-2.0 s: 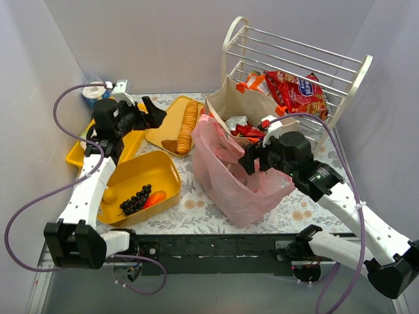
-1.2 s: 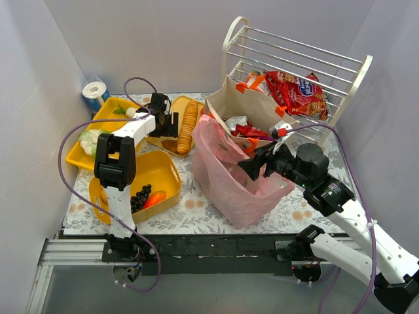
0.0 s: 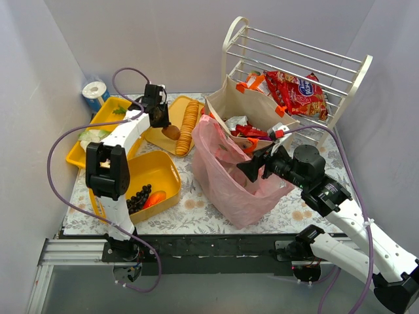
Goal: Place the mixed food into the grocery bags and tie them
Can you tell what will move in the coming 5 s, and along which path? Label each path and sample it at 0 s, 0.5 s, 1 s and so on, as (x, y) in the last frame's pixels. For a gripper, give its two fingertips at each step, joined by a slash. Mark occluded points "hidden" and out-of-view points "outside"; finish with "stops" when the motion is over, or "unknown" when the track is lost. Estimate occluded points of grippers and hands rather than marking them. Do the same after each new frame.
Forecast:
brown bread piece: (171, 132) (175, 120) (233, 102) (231, 141) (235, 160) (238, 176) stops
cauliflower: (95, 143) (95, 143) (95, 143) (95, 143) (95, 143) (95, 143) (95, 143) (96, 143) (100, 140) (130, 115) (209, 90)
robot's left gripper: (165, 126)/(166, 126) (170, 114)/(172, 113) (226, 89)/(228, 90) (228, 130)/(230, 132) (222, 134)/(228, 139) (207, 108)/(228, 124) (89, 112)/(105, 95) (76, 141)/(91, 124) (86, 143)/(95, 134) (98, 116)/(104, 112) (213, 83)/(222, 85)
robot's right gripper: (237, 163)/(252, 152) (238, 163)/(253, 152) (245, 161)/(262, 153) (260, 154)/(280, 150) (259, 154)/(279, 150) (257, 155)/(278, 151) (250, 156)/(270, 151) (246, 159)/(264, 153) (243, 161)/(261, 155) (244, 156)/(263, 149) (249, 156)/(269, 149)

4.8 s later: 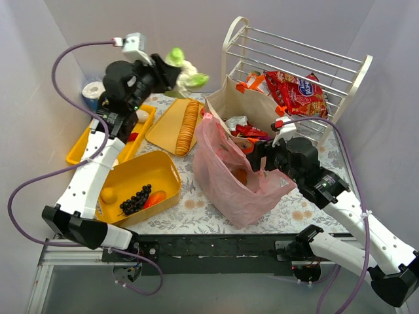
brown bread piece: (239, 177) (239, 177) (239, 177) (238, 179) (238, 180) (236, 182) (233, 183) stops
cauliflower: (185, 74) (248, 114) (238, 120) (238, 133) (237, 146) (239, 162) (248, 183) stops
red chili pepper: (122, 138) (122, 138) (122, 138) (122, 138) (122, 138) (122, 138) (122, 138) (122, 138) (123, 138) (124, 137) (145, 111)
pink plastic bag: (238, 175) (236, 176) (236, 177) (236, 179) (235, 182) (234, 183) (231, 183) stops
robot's left gripper: (171, 69)/(180, 69) (241, 104)/(248, 108) (229, 110)/(237, 114) (234, 122)/(240, 130) (234, 128)/(239, 136) (226, 138)/(239, 154) (165, 77)/(188, 85) (105, 122)/(125, 112) (107, 143)/(124, 132) (114, 136)/(116, 134) (127, 101)/(130, 100)
robot's right gripper: (247, 154)/(267, 148) (246, 163)/(262, 156) (252, 160)/(252, 160) (256, 150)/(256, 150) (258, 149)/(258, 149) (257, 150)/(257, 150) (257, 151)/(257, 151) (255, 153)/(255, 153) (252, 153)/(252, 153) (251, 153)/(251, 153) (248, 152)/(248, 152)

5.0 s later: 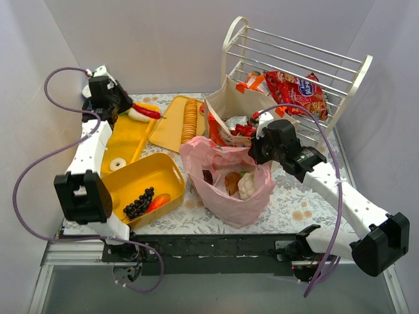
red chili pepper: (145, 111) (173, 98) (216, 139) (221, 171) (223, 180) stops
deep yellow basket: (139, 191) (139, 191) (139, 191) (139, 191) (138, 192) (138, 192) (138, 192) (132, 194) (131, 195) (131, 194) (133, 189)
red-orange mango: (158, 203) (158, 203) (158, 203) (158, 203) (156, 205) (156, 205) (156, 205) (150, 210) (148, 213) (148, 212) (152, 202)
robot's left gripper: (127, 101)/(130, 100) (158, 82)/(161, 82) (208, 122)/(210, 123) (201, 127)/(224, 138) (130, 92)/(152, 83) (111, 177)/(129, 157) (110, 212)/(119, 189) (116, 214)/(120, 200) (109, 178)/(109, 177) (124, 179)/(125, 176) (148, 167)/(153, 160)

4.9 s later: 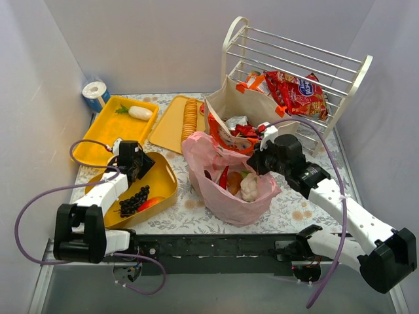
yellow lemon: hidden (118, 189) (118, 189) (119, 189) (121, 186) (145, 151) (202, 111) (226, 147) (230, 168) (226, 177) (226, 177)
deep yellow basket: (132, 190) (140, 177) (143, 173) stops
black grapes: (134, 201) (143, 187) (145, 183) (145, 183) (145, 183) (145, 183) (145, 183) hidden hidden (145, 183) (145, 183)
red-orange mango: (151, 205) (160, 184) (163, 179) (163, 179) (163, 179) (163, 179) (163, 179) hidden hidden (163, 179) (163, 179)
robot's left gripper: (146, 168)/(152, 162) (152, 151)/(162, 141) (135, 162)/(151, 145) (111, 189)/(130, 175) (112, 190)/(123, 182) (127, 167)/(138, 160) (203, 110)/(213, 114) (230, 156)/(239, 164) (231, 134)/(250, 152) (143, 100)/(160, 93) (150, 115)/(166, 109)
robot's right gripper: (247, 161)/(247, 161) (249, 155)/(249, 155) (247, 154)/(247, 154) (248, 152)/(248, 152) (251, 154)/(251, 154) (248, 156)/(248, 156) (251, 156)/(251, 156) (254, 155)/(254, 155) (255, 153)/(255, 153) (236, 138)/(253, 125) (185, 143)/(201, 124)

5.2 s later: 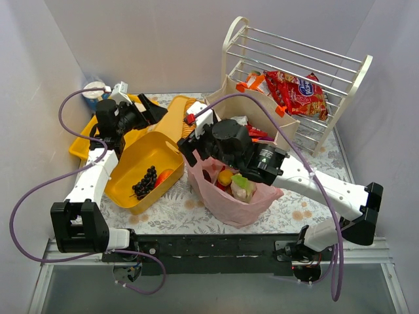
pink plastic bag: (232, 183) (233, 182) (237, 181) (237, 182) (237, 182) (237, 181) (220, 170) (217, 170) (219, 169) (223, 166) (227, 171)
robot's left gripper: (151, 115)/(166, 109) (157, 114)/(171, 112) (189, 113)/(194, 131) (211, 128)/(213, 147) (225, 148)/(226, 161) (224, 151)/(224, 152) (192, 134)/(193, 134) (193, 137)/(193, 137) (193, 137)/(193, 137) (196, 140)/(196, 140) (219, 150)/(219, 150)
robot's right gripper: (179, 147)/(197, 129) (192, 132)/(192, 132) (200, 125)/(200, 125) (197, 136)/(197, 136) (201, 131)/(201, 131) (206, 127)/(206, 127) (237, 131)/(247, 115) (247, 148)/(256, 130) (251, 146)/(252, 145) (265, 138)/(265, 138) (232, 143)/(232, 143)

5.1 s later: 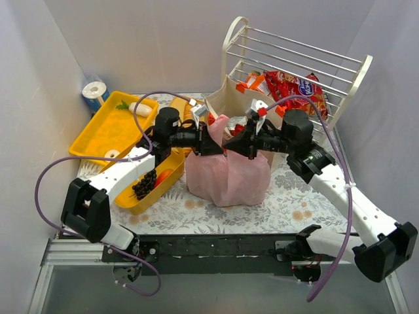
robot's left gripper: (223, 151)/(224, 151) (222, 167)/(222, 169) (225, 162)/(226, 168) (229, 159)/(229, 166) (231, 162)/(231, 163) (229, 163)/(229, 163) stops
robot's right gripper: (223, 144)/(223, 144) (216, 146)/(216, 146) (221, 147)/(221, 147) (223, 145)/(223, 145) (220, 147)/(223, 141) (237, 151)/(246, 131) (234, 161)/(240, 140) (240, 163)/(247, 139) (243, 163)/(251, 140) (236, 166)/(243, 145) (224, 168)/(230, 150)

